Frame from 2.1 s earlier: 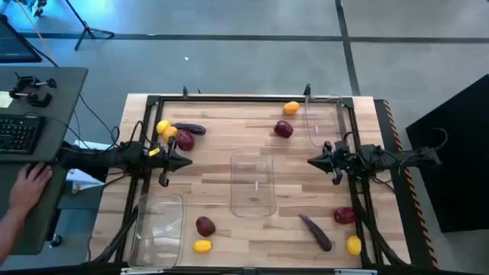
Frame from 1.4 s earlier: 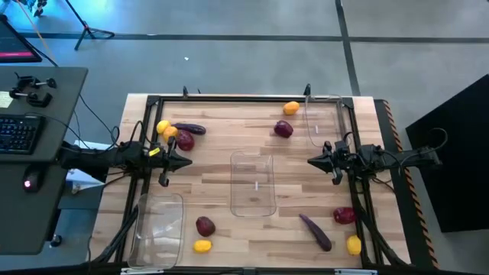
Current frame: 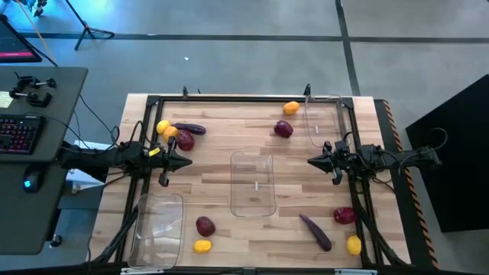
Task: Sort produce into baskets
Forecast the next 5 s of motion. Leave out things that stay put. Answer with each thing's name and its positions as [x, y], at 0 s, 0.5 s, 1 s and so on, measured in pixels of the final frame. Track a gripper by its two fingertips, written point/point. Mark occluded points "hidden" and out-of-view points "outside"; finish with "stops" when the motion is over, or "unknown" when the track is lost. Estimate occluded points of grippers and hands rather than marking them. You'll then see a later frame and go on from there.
robot's left gripper: [192, 163]/[192, 163] [192, 163]/[192, 163] [192, 163]/[192, 163] [192, 163]/[192, 163] [174, 147]/[174, 147] [175, 124]/[177, 126] [180, 129]/[189, 130] [183, 137]/[193, 136] [179, 137]/[189, 138] [176, 136]/[190, 134] [175, 139]/[190, 138]

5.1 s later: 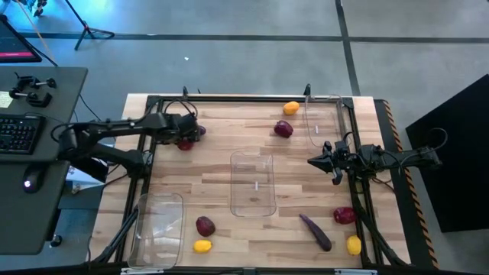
red onion: [185, 140] [185, 142] [185, 143] [194, 141] [206, 138] [207, 139] [207, 139] [207, 140] [206, 140] [209, 141] [220, 145]
purple eggplant: [189, 128] hidden hidden hidden hidden hidden hidden hidden [189, 120] stops
robot's left gripper: [175, 139]/[190, 138] [175, 139]/[190, 138] [176, 142]/[191, 142] [185, 145]/[197, 146] [204, 125]/[212, 127] [204, 122]/[211, 127] [204, 117]/[210, 124] [202, 125]/[211, 137] [203, 131]/[214, 143] [201, 135]/[211, 147] [202, 137]/[211, 149]

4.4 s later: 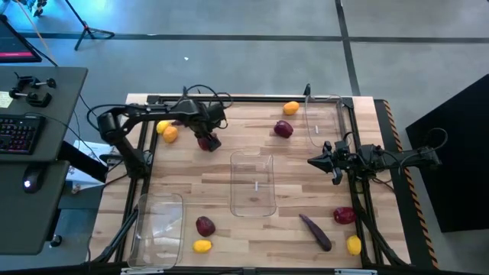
red onion: [207, 141] [218, 145] [229, 149] [238, 163] [243, 193] [245, 203] stops
robot's left gripper: [202, 134]/[212, 146] [202, 137]/[212, 149] [210, 131]/[220, 139] [239, 159]/[248, 171] [250, 170]/[257, 180] [224, 113]/[233, 126] [203, 108]/[211, 121] [201, 110]/[210, 123] stops
robot's right gripper: [308, 162]/[308, 162] [308, 162]/[308, 162] [308, 162]/[308, 162] [308, 162]/[308, 162] [308, 162]/[308, 162] [308, 161]/[308, 161] [331, 121]/[331, 121] [283, 142]/[283, 142] [304, 167]/[304, 167] [311, 176]/[313, 174] [322, 189]/[333, 178]

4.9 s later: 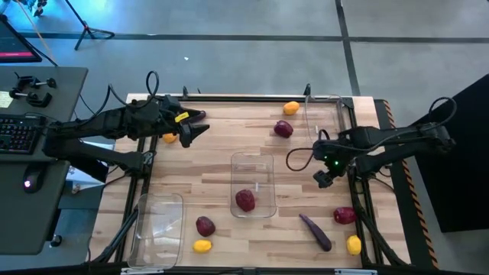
red onion: [345, 215] [345, 215] [345, 215] [338, 211] [302, 191] [266, 170] [257, 158] [247, 176] [244, 181] stops
robot's left gripper: [200, 112]/[209, 125] [201, 113]/[209, 125] [201, 113]/[209, 126] [201, 113]/[209, 125] [185, 99]/[191, 111] [185, 100]/[190, 113] [190, 110]/[191, 123] [201, 122]/[201, 140] [218, 153]/[220, 170] [205, 207]/[201, 229] [210, 217]/[199, 235]
robot's right gripper: [320, 187]/[331, 179] [330, 206]/[339, 189] [340, 224]/[348, 206] [343, 227]/[349, 209] [323, 211]/[328, 197] [250, 178]/[258, 166] [246, 162]/[257, 154] [243, 164]/[256, 157] [270, 162]/[282, 151] [287, 182]/[298, 167] [278, 191]/[292, 178]

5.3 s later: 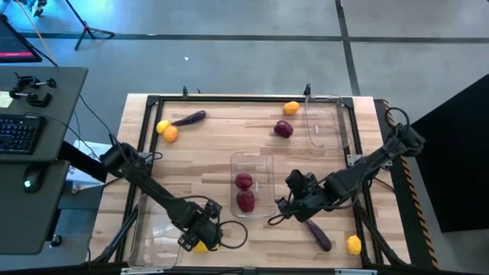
red onion: [244, 181] [244, 181] [244, 181] [244, 181] [244, 181] [244, 181] [244, 181] [245, 179] [257, 172] stops
robot's left gripper: [212, 219]/[200, 236] [216, 217]/[204, 235] [215, 214]/[206, 232] [212, 211]/[203, 229] [209, 204]/[205, 216] [246, 176]/[244, 191] [265, 169]/[267, 183] [265, 168]/[266, 185] [243, 142]/[246, 161] [216, 134]/[223, 151] [220, 109]/[228, 124]
robot's right gripper: [275, 201]/[288, 188] [274, 204]/[287, 191] [274, 204]/[287, 190] [274, 204]/[287, 190] [273, 204]/[286, 191] [282, 190]/[294, 176] [282, 180]/[295, 168] [278, 176]/[290, 167] [266, 161]/[279, 154] [268, 120]/[284, 119] [272, 124]/[288, 122]

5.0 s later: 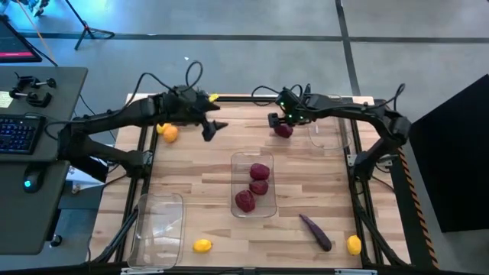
purple onion: [283, 129] [283, 129] [283, 129] [283, 129] [283, 130] [283, 131] [278, 120] [252, 152] [245, 165] [245, 171] [244, 177]
robot's left gripper: [220, 109]/[228, 124] [221, 102]/[230, 115] [223, 100]/[232, 111] [222, 101]/[232, 111] [223, 102]/[232, 112] [223, 102]/[232, 112] [216, 96]/[223, 109] [201, 87]/[207, 99] [208, 96]/[212, 106] [218, 160]/[219, 176] [204, 223]/[200, 243]
robot's right gripper: [272, 124]/[288, 122] [272, 126]/[286, 119] [274, 127]/[288, 117] [275, 134]/[287, 123] [275, 140]/[286, 129] [274, 139]/[286, 129] [274, 126]/[283, 120] [244, 162]/[250, 151] [240, 178]/[244, 163] [250, 171]/[252, 157] [247, 178]/[253, 167]

